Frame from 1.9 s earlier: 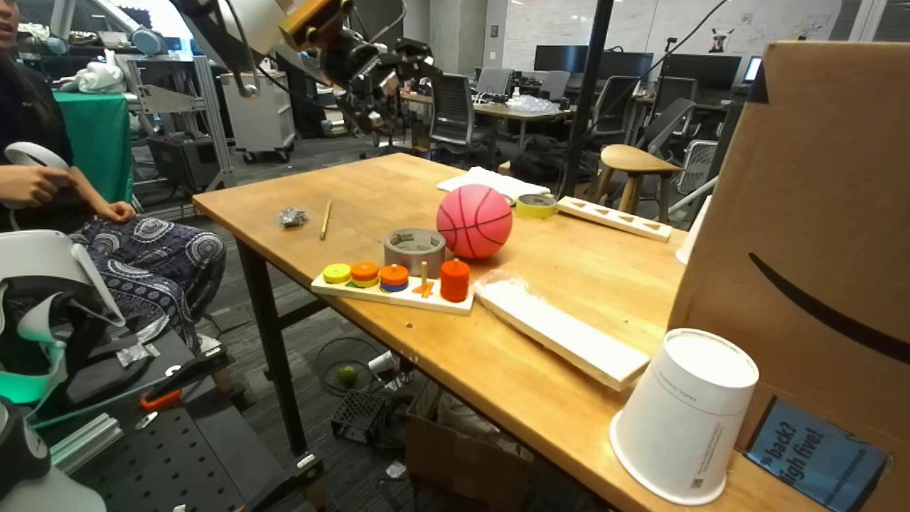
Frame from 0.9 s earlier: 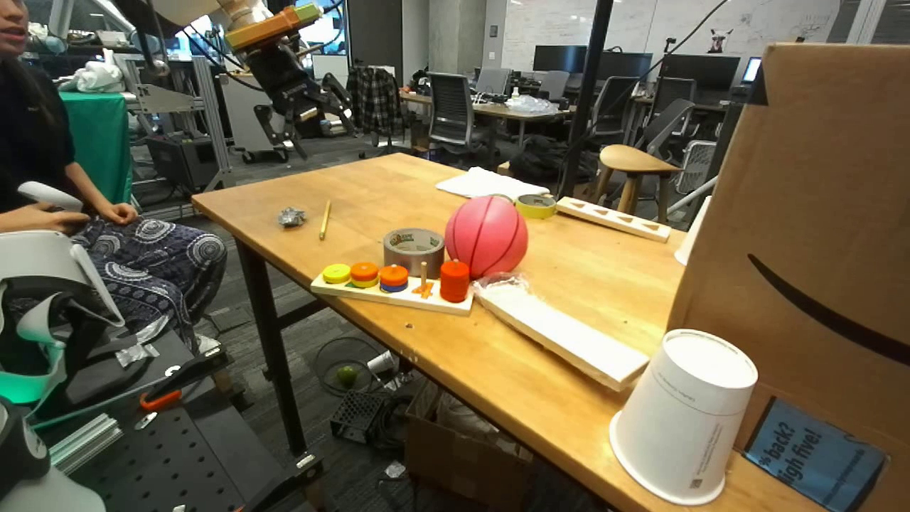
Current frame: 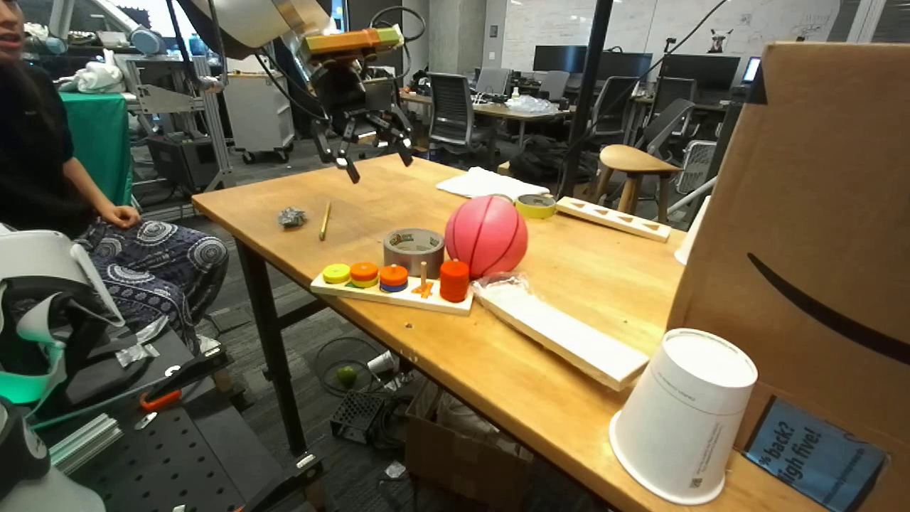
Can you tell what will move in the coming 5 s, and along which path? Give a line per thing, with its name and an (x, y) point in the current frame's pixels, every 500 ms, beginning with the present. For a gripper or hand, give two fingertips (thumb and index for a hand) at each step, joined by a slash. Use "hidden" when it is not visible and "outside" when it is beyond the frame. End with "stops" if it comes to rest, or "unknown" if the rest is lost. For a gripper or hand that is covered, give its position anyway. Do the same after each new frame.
pink basketball: (486, 236) (486, 236) (486, 236) (486, 236) (486, 236) (488, 236) (511, 236) (537, 235) (532, 242) (537, 245) (547, 251)
gripper: (408, 163)/(360, 179) (431, 200)/(377, 213) (426, 210)/(369, 221) (421, 219)/(365, 229) (424, 222)/(368, 231) (442, 221)/(386, 229) (490, 199)/(440, 213) (512, 178)/(464, 205) (449, 201)/(396, 225) (404, 199)/(346, 221) (380, 142)/(331, 175)

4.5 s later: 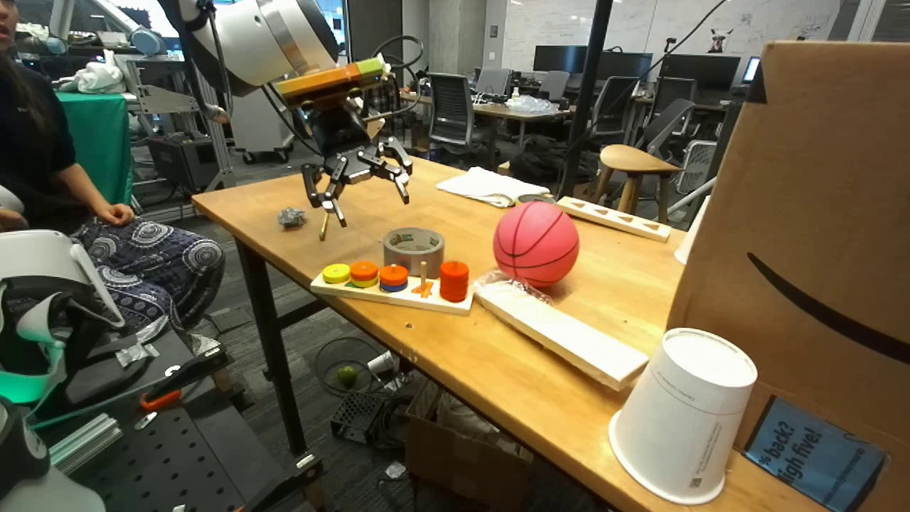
pink basketball: (536, 245) (547, 251) (557, 257) (568, 264) (581, 270) (587, 273) stops
human hand on the left: (9, 209)/(27, 223) (12, 206)/(40, 220) (15, 203)/(52, 217) (17, 202)/(60, 216) (3, 219)/(20, 228) outside outside outside outside outside outside
human hand on the right: (132, 212)/(125, 222) (133, 213)/(126, 223) (133, 214)/(126, 224) (134, 215)/(127, 225) (135, 217)/(128, 227) (137, 220)/(130, 230) (138, 222)/(131, 232) (137, 223)/(130, 233) (137, 223)/(129, 234) (133, 226)/(125, 237) (129, 229)/(121, 240)
gripper: (406, 201)/(348, 223) (381, 145)/(332, 177) (376, 136)/(331, 170) (396, 147)/(352, 174) (427, 155)/(382, 176) (459, 171)/(412, 188) (493, 204)/(445, 218) (517, 248)/(464, 257) (528, 260)/(467, 266) (535, 274)/(464, 282) (535, 270)/(465, 277)

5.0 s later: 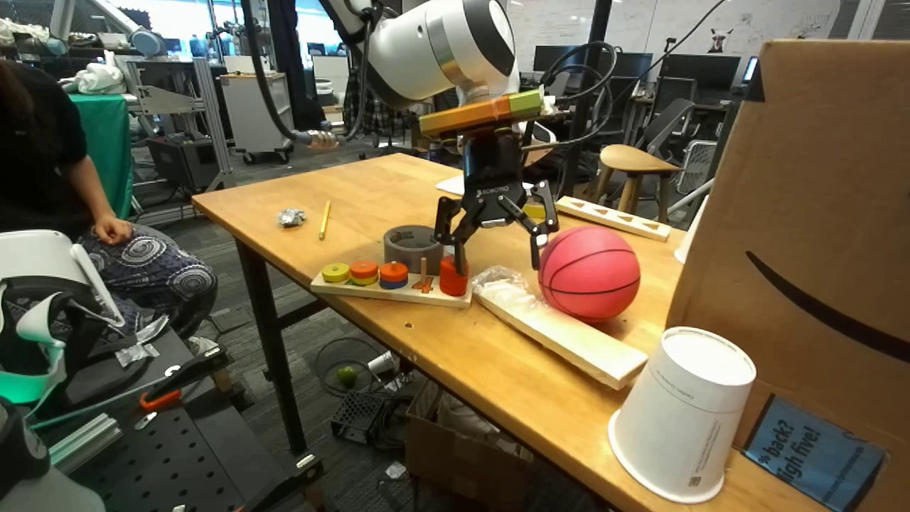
pink basketball: (590, 274) (601, 281) (611, 287) (620, 292) stops
wooden peg toy with coloured rings: (395, 283) (400, 280) (405, 278) (409, 275) (409, 272) (414, 270) (423, 273) (422, 272) stops
gripper: (535, 270)/(465, 277) (545, 268)/(481, 277) (551, 251)/(490, 262) (542, 236)/(487, 249) (524, 237)/(475, 243) (528, 247)/(480, 249) (550, 269)/(502, 262) (551, 283)/(505, 268) (569, 283)/(520, 271) (580, 287)/(530, 276) (508, 268)/(468, 252)

